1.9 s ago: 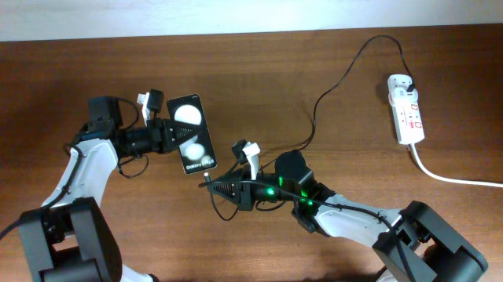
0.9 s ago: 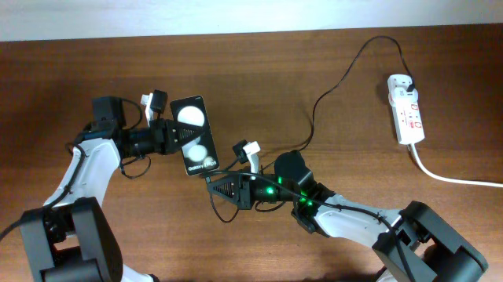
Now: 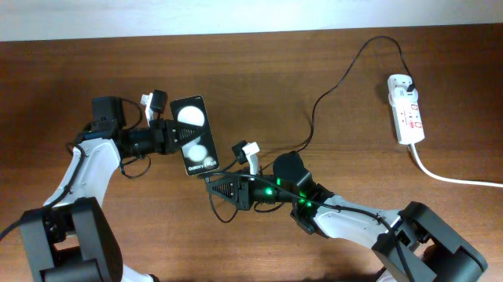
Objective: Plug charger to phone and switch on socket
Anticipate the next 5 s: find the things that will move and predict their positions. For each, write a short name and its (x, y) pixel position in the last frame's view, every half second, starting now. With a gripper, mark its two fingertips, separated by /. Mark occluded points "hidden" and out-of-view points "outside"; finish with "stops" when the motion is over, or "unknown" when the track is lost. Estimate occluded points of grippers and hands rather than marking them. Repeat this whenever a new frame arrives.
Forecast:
black Galaxy phone: (194, 136) (199, 136) (199, 136) (198, 135) (198, 135) (197, 135) (196, 132) (195, 131) (194, 130) (192, 126) (192, 125)
robot's right gripper: (208, 186)/(208, 186) (209, 186)/(210, 186) (208, 191)/(208, 191) (208, 187)/(209, 187) (208, 186)/(209, 186) (211, 184)/(211, 184) (211, 180)/(211, 180) (209, 179)/(209, 179) (209, 177)/(209, 177) (208, 174)/(208, 173) (207, 171)/(207, 171)

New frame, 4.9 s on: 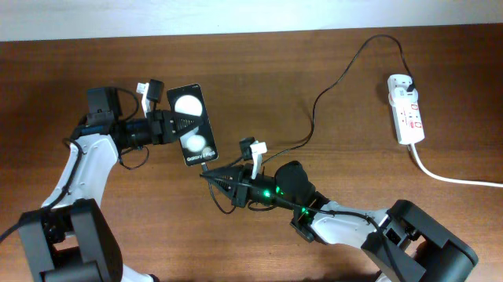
black Galaxy phone: (192, 125) (195, 128) (205, 140) (213, 156) (215, 162) (221, 162) stops
black charger cable: (314, 129) (313, 129) (312, 134) (314, 142) (318, 147) stops
robot's left gripper: (201, 122)/(201, 122) (202, 121)/(202, 121) (207, 134)/(207, 134) (218, 155)/(219, 155) (213, 161)/(221, 159) (211, 160)/(223, 158) (211, 160)/(224, 157) (186, 161)/(198, 155) (177, 161)/(205, 147) stops
robot's right gripper: (207, 172)/(207, 172) (208, 170)/(208, 170) (217, 158)/(238, 156) (240, 178)/(267, 175) (244, 185)/(270, 180) (244, 185)/(270, 180) (244, 185)/(270, 180) (244, 185)/(270, 180) (244, 184)/(269, 180) (233, 159)/(258, 157) (327, 112)/(362, 121)

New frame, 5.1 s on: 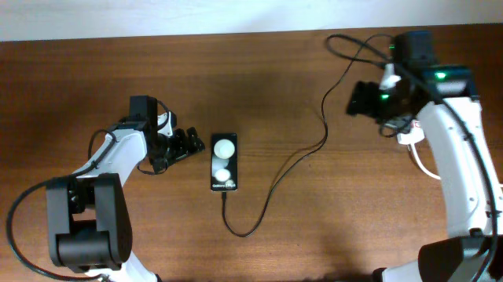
robot's right gripper: (350, 107)/(384, 120) (402, 107)/(439, 128) (401, 115)/(433, 135) (427, 98)/(455, 123) (417, 105)/(443, 129) (415, 106)/(439, 130) (415, 106)/(439, 131) (412, 108)/(437, 133) (402, 114)/(432, 132) stops

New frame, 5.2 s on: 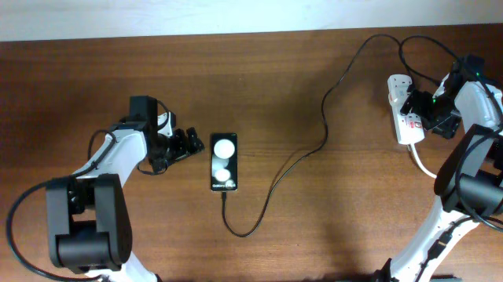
robot's left gripper: (175, 161)/(204, 147) (163, 141)/(195, 129) (153, 133)/(187, 121) (163, 179)/(198, 170) (177, 161)/(210, 158) (171, 175)/(205, 175) (157, 190)/(194, 190) (140, 176)/(183, 180) stops

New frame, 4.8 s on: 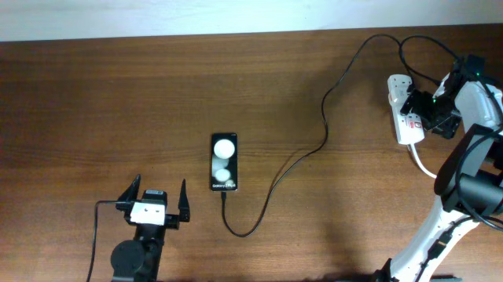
robot's right gripper: (402, 114)/(432, 132) (402, 114)/(432, 132) (399, 118)/(431, 134) (428, 79)/(467, 97) (463, 62)/outside (455, 64)/(501, 84) (427, 64)/(474, 79) (403, 112)/(446, 126) (366, 163)/(408, 171) (368, 177)/(408, 186) (365, 175)/(404, 183)

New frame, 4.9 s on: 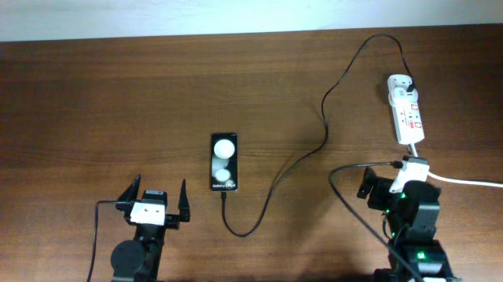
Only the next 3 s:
robot's right gripper: (368, 168)/(407, 177) (364, 182)/(402, 190) (360, 173)/(399, 177) (372, 161)/(414, 164) (364, 167)/(404, 170) stops

